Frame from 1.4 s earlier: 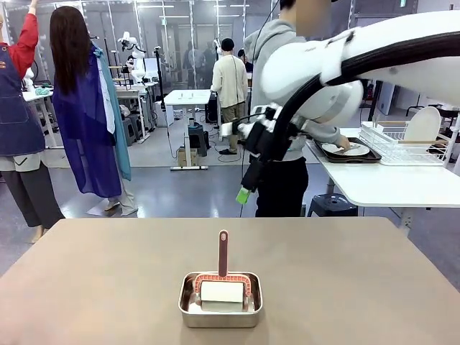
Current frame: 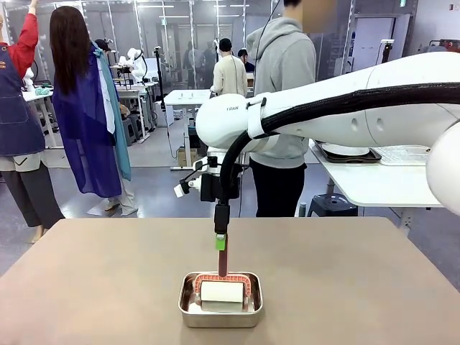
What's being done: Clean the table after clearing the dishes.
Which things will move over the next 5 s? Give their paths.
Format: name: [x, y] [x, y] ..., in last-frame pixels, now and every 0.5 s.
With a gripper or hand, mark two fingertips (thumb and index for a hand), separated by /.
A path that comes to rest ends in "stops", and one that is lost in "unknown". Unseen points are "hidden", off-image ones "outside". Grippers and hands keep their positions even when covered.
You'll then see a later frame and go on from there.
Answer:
pink lint roller: [223, 277] [223, 277] [223, 277] [235, 273] [255, 265] [275, 257] [282, 261] [283, 261] [291, 262] [299, 263] [303, 266]
metal cutlery: hidden hidden hidden hidden hidden [346, 147] [346, 147] [346, 147] [341, 122] [337, 103] [336, 99]
human hand on the left: outside outside outside outside outside [374, 113]/[374, 118] [338, 146]/[331, 149] [344, 145]/[339, 149] [341, 123]/[341, 127] [336, 106]/[340, 110] [336, 102]/[341, 105]
robot's right gripper: [221, 240]/[218, 250] [223, 245]/[221, 257] [226, 249]/[224, 256] [223, 255]/[222, 261] [227, 255]/[226, 258] [281, 234]/[278, 235] [299, 249]/[293, 245] [300, 251]/[295, 247] [310, 251]/[304, 246] [307, 256]/[302, 250] [306, 263]/[301, 258]

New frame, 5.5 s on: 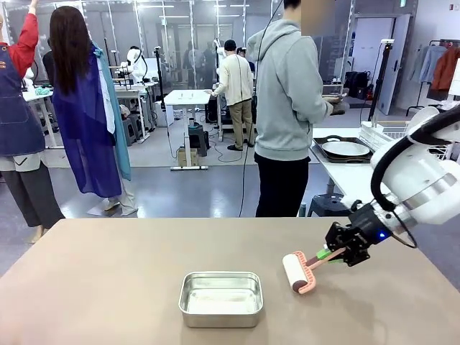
pink lint roller: [308, 269] [349, 268] [397, 267] [438, 263] [440, 238] [442, 231] [438, 226] [429, 212] [405, 202] [320, 207] [235, 212]
white plate: [346, 149] [346, 149] [346, 149] [346, 149] [346, 149] [337, 143] [333, 135] [337, 129] [341, 124] hidden hidden
metal cutlery: [335, 96] [344, 93] [366, 98] [374, 119] [374, 126] [374, 129] stops
dark gray dishcloth: [337, 108] [335, 100] hidden hidden hidden [337, 111] [340, 113] [346, 116] [350, 119] hidden hidden
human hand on the left: [336, 98]/[341, 100] [340, 94]/[344, 96] [365, 96]/[367, 102] [375, 104]/[376, 110] [361, 131]/[357, 137] [349, 144]/[343, 149] [345, 134]/[342, 139] [342, 124]/[339, 131] [340, 116]/[338, 125] outside outside
robot's right gripper: [322, 263]/[317, 258] [366, 261]/[360, 257] [416, 256]/[408, 253] [455, 252]/[446, 250] outside/[453, 212] outside/[452, 217] outside/[453, 215] outside/[453, 215] [406, 165]/[398, 167] [276, 147]/[273, 152] [238, 193]/[238, 200]

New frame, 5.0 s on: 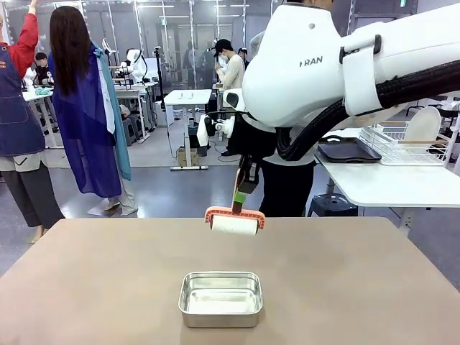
pink lint roller: [235, 212] [225, 227] [215, 242] [216, 268] [217, 277] stops
human hand on the left: outside outside outside outside [308, 160]/[307, 165] [284, 171]/[291, 176] [279, 172]/[285, 176] [273, 172]/[278, 176] [257, 174]/[261, 178] [225, 179]/[226, 183] [193, 184]/[191, 188]
robot's right gripper: [238, 193]/[238, 200] [239, 188]/[238, 194] [218, 223]/[218, 228] [214, 249]/[215, 253] [218, 258]/[219, 261] [221, 252]/[221, 262] [222, 247]/[223, 259] [229, 241]/[229, 256] [225, 241]/[225, 255] [225, 241]/[225, 255] [233, 234]/[227, 243]

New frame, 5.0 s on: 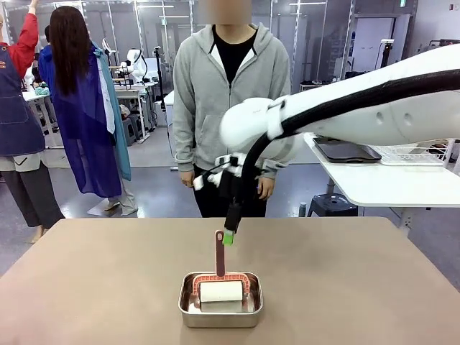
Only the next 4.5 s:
human hand on the left: [193, 184]/[191, 188] [199, 197]/[198, 203] [193, 202]/[191, 209] [186, 206]/[185, 213] stops
human hand on the right: [259, 193]/[260, 199] outside [272, 209]/[274, 214] [261, 209]/[263, 215] stops
robot's right gripper: [233, 234]/[227, 243] [287, 223]/[274, 212] [353, 232]/[348, 208] [430, 248]/[424, 224] outside outside outside stops

